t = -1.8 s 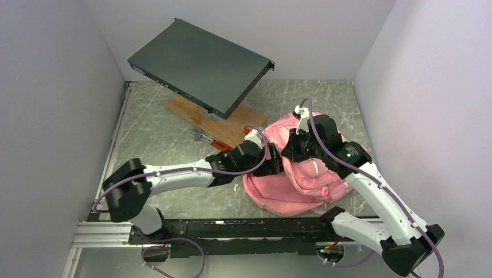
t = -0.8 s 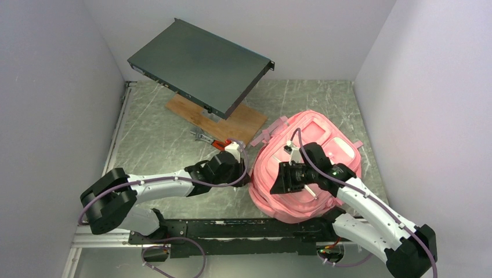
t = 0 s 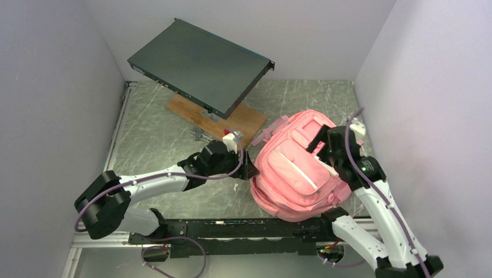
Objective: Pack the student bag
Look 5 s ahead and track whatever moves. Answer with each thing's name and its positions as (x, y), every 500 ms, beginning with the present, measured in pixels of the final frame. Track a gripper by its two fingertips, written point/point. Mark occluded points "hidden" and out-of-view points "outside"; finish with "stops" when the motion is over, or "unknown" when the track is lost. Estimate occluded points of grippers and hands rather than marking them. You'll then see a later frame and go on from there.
robot's left gripper: (245, 168)/(258, 172) (260, 168)/(262, 168) (270, 181)/(272, 181) (239, 161)/(251, 167) (238, 158)/(247, 162) (245, 153)/(254, 160) (250, 149)/(256, 149) (251, 152)/(255, 151) (254, 153)/(256, 152) (255, 153)/(256, 153) (251, 155)/(251, 155)
robot's right gripper: (311, 144)/(332, 157) (332, 160)/(344, 177) (319, 129)/(334, 141) (294, 130)/(316, 132) (280, 149)/(299, 147) (270, 157)/(286, 154) (270, 157)/(285, 154) (270, 157)/(285, 153) (270, 157)/(285, 153) (270, 157)/(286, 154) (278, 155)/(292, 154)

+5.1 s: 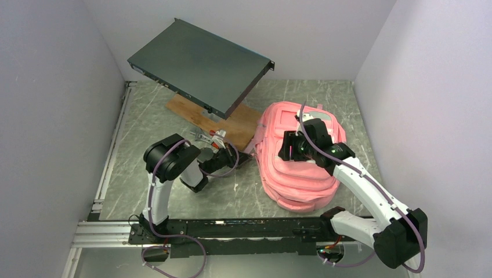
pink backpack: (301, 156) (301, 156) (301, 156) (301, 157) (297, 157) (278, 158) (272, 158) (273, 159) (274, 159) stops
robot's left gripper: (251, 156)/(251, 156) (256, 160)/(256, 160) (265, 177)/(265, 177) (271, 195)/(271, 195) (259, 189)/(259, 189) (235, 174)/(235, 174) (223, 175)/(223, 175) (222, 183)/(222, 183) (224, 194)/(224, 194) (234, 201)/(234, 201) (237, 204)/(237, 204)
robot's right gripper: (280, 154)/(292, 153) (278, 147)/(285, 147) (280, 141)/(286, 141) (281, 146)/(295, 145) (325, 145)/(345, 158) (289, 157)/(306, 166) (271, 160)/(291, 162) (278, 155)/(295, 157) (277, 147)/(294, 150) (274, 147)/(294, 147) (242, 181)/(262, 186)

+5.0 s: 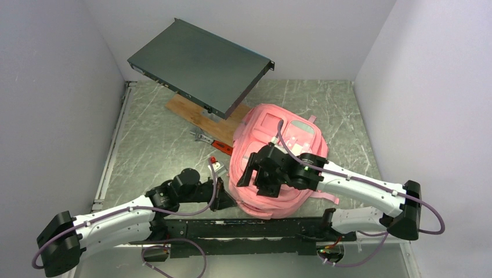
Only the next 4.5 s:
pink backpack: (278, 160) (278, 160) (278, 160) (278, 160) (277, 160) (276, 159) (276, 158) (266, 158) stops
robot's left gripper: (236, 203)/(236, 203) (236, 200)/(236, 200) (236, 201)/(237, 202) (224, 193)/(235, 207) (217, 182)/(231, 182) (235, 176)/(235, 176) (220, 156)/(220, 156) (212, 151)/(212, 151) (212, 150)/(212, 150) (197, 145)/(210, 145)
robot's right gripper: (239, 183)/(258, 192) (239, 196)/(248, 205) (239, 199)/(243, 203) (241, 201)/(242, 202) (237, 203)/(238, 203) (238, 204)/(238, 204) (245, 205)/(245, 205) (268, 211)/(269, 211) (295, 201)/(296, 201) (286, 175)/(307, 174)

